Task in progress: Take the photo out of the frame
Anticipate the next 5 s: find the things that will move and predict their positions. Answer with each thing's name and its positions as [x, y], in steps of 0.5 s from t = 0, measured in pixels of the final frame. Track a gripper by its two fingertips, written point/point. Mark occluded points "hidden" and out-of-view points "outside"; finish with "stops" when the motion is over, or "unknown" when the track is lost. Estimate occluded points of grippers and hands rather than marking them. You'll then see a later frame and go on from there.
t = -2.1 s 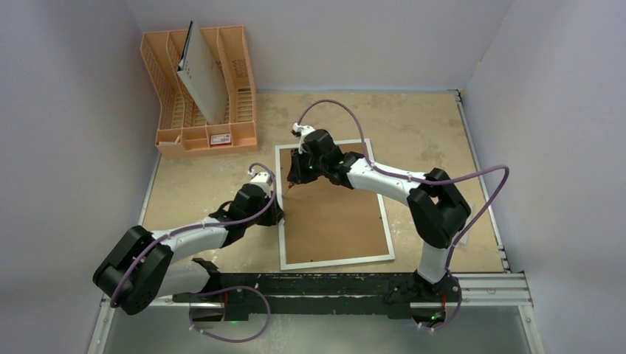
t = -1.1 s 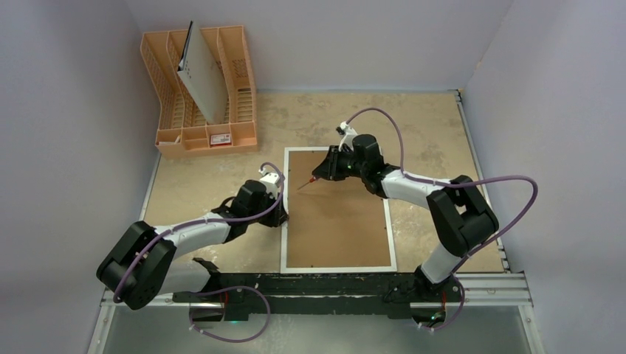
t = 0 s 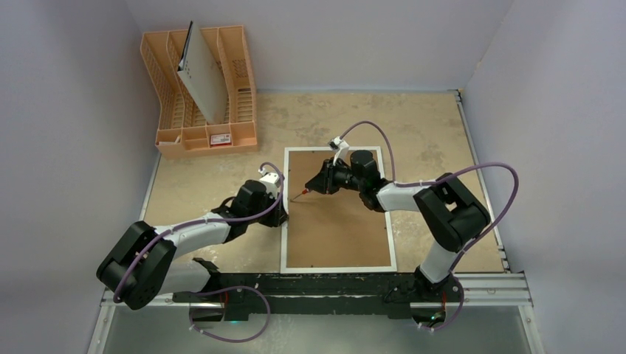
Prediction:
red-handled screwdriver: [306, 191] [305, 189] [298, 188] [291, 188] [289, 189] [296, 185] [307, 179] [309, 182] [311, 184] stops
robot's left gripper: [284, 215]/[288, 217] [284, 216]/[288, 217] [283, 215]/[287, 217] [283, 216]/[287, 217] [281, 216]/[285, 217] [279, 215]/[289, 217] [285, 192]/[296, 199] [293, 188]/[301, 201] [304, 193]/[307, 201] [306, 197]/[307, 198] [301, 196]/[302, 197]
robot's right gripper: [307, 183]/[309, 182] [305, 182]/[307, 181] [296, 181]/[299, 180] [287, 181]/[290, 179] [282, 183]/[285, 181] [295, 177]/[298, 176] [309, 169]/[311, 168] [309, 177]/[311, 175] [309, 176]/[311, 174] [310, 179]/[311, 178] [314, 184]/[318, 179]

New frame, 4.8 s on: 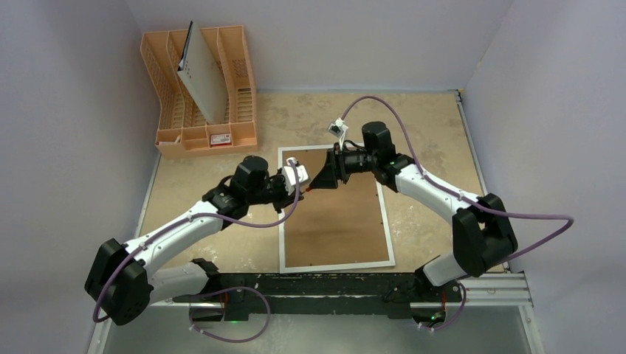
red-handled screwdriver: [309, 188] [311, 188] [312, 189] [312, 188] [311, 186] [307, 179] [305, 170] [306, 167] stops
robot's left gripper: [303, 195]/[304, 197] [301, 195]/[302, 197] [301, 194]/[302, 195] [300, 194]/[301, 196] [296, 186]/[301, 198] [271, 179]/[283, 186] [273, 183]/[284, 185] [273, 185]/[283, 185] [277, 184]/[285, 184] stops
robot's right gripper: [311, 184]/[316, 178] [314, 186]/[316, 182] [314, 188]/[316, 186] [312, 188]/[314, 185] [313, 186]/[314, 185] [310, 178]/[312, 177] [308, 169]/[310, 167] stops

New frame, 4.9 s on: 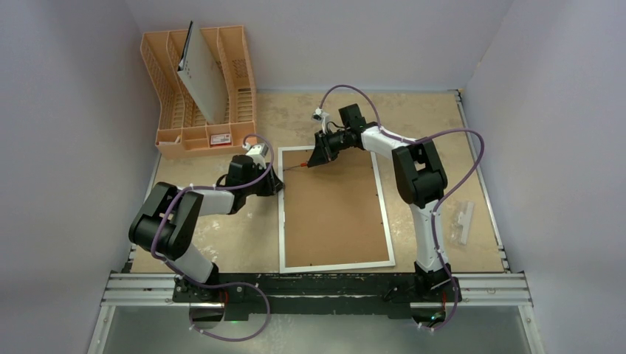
white picture frame with brown backing: [332, 205] [332, 205] [332, 205] [333, 205] [333, 205] [331, 199] stops
red-handled screwdriver: [304, 164] [304, 164] [304, 163] [304, 163] [303, 163] [297, 162] [289, 161] [282, 159] [280, 157] [287, 156] [291, 157]
robot's left gripper: [278, 185]/[283, 185] [279, 185]/[283, 185] [280, 185]/[284, 185] [281, 184]/[285, 184] [281, 184]/[285, 184] [280, 183]/[284, 183] [278, 181]/[282, 182] [278, 181]/[282, 182] [277, 182]/[281, 183] [276, 189]/[282, 189] [259, 183]/[271, 182]
robot's right gripper: [308, 165]/[310, 164] [308, 166]/[310, 165] [308, 165]/[309, 164] [307, 164]/[309, 163] [306, 164]/[307, 163] [301, 163]/[303, 163] [290, 160]/[293, 159] [283, 159]/[286, 156] [274, 158]/[277, 155] [284, 156]/[287, 154] [292, 155]/[295, 154]

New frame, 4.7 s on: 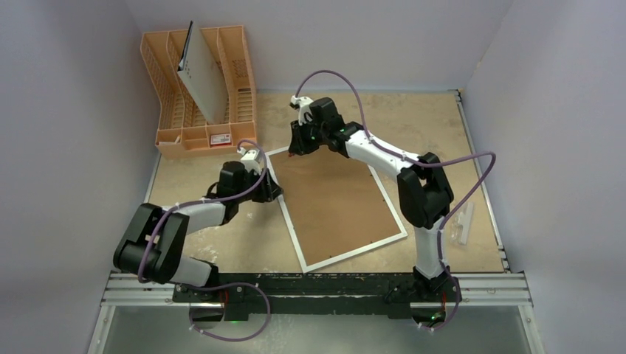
red-handled screwdriver: [291, 154] [290, 159] [289, 164] [289, 165] [289, 165] [289, 163] [290, 161] [288, 163] [284, 164] [278, 165] [276, 164]
robot's left gripper: [275, 189]/[282, 190] [255, 175]/[267, 172] [261, 170]/[272, 166] [264, 166]/[273, 162] [265, 162]/[271, 160] stops
robot's right gripper: [290, 150]/[293, 149] [290, 156]/[293, 155] [290, 159]/[292, 158] [289, 162]/[291, 160] [289, 161]/[292, 159] [289, 159]/[292, 158] [291, 156]/[294, 154] [289, 159]/[292, 157] [284, 158]/[287, 156] [271, 161]/[274, 158] [270, 163]/[273, 160]

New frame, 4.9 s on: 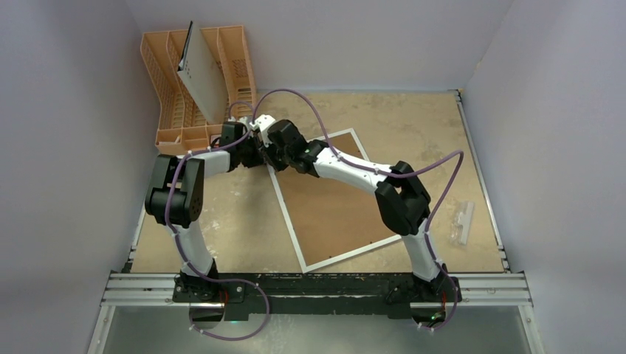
white picture frame with brown backing: [332, 196] [332, 196] [332, 196] [332, 196] [332, 196] [331, 196] [331, 196] [330, 197] [329, 197] [326, 206] [325, 208]
red-handled screwdriver: [274, 165] [282, 162] [290, 159] [293, 158] [291, 161] [287, 162] [279, 160] [285, 159] [317, 158] [354, 182] [365, 191]
robot's left gripper: [267, 161]/[270, 160] [267, 160]/[271, 159] [268, 160]/[271, 159] [268, 160]/[272, 159] [268, 160]/[272, 159] [268, 160]/[272, 159] [269, 160]/[272, 159] [269, 160]/[272, 159] [265, 162]/[269, 161] [255, 184]/[259, 182] [258, 169]/[268, 169]
robot's right gripper: [269, 163]/[272, 160] [280, 158]/[283, 156] [287, 161]/[290, 160] [294, 151]/[296, 150] [291, 156]/[294, 155] [289, 158]/[291, 156] [273, 152]/[276, 150] [268, 155]/[271, 152] [310, 147]/[314, 145] [360, 173]/[364, 173] [367, 181]/[371, 181]

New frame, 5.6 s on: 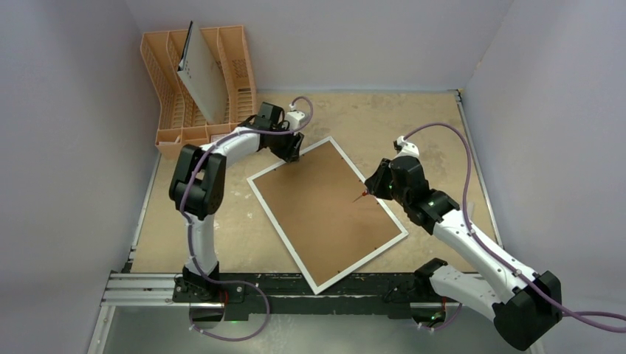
white picture frame with brown backing: [325, 208] [325, 208] [321, 206] [314, 201] [314, 201] [319, 205] [321, 207] [324, 203] stops
red-handled screwdriver: [366, 193] [364, 194] [369, 197] [385, 203] [391, 219] [397, 210] [399, 198] [400, 177] [388, 166] [357, 170] [340, 181]
robot's left gripper: [291, 153]/[299, 159] [293, 153]/[299, 158] [287, 157]/[290, 158] [269, 158]/[272, 158] [266, 162]/[270, 162] [263, 173]/[266, 172] [259, 184]/[261, 182] [258, 195]/[259, 194] [257, 199]/[265, 195] [302, 174]/[309, 180] [331, 191]/[334, 199]
robot's right gripper: [368, 181]/[372, 182] [365, 183]/[369, 184] [367, 185]/[371, 186] [391, 194]/[396, 195] [393, 209]/[397, 210] [399, 200]/[403, 202] [398, 188]/[402, 189] [398, 166]/[402, 167] [400, 149]/[405, 151] [340, 163]/[342, 163] [333, 165]/[335, 164]

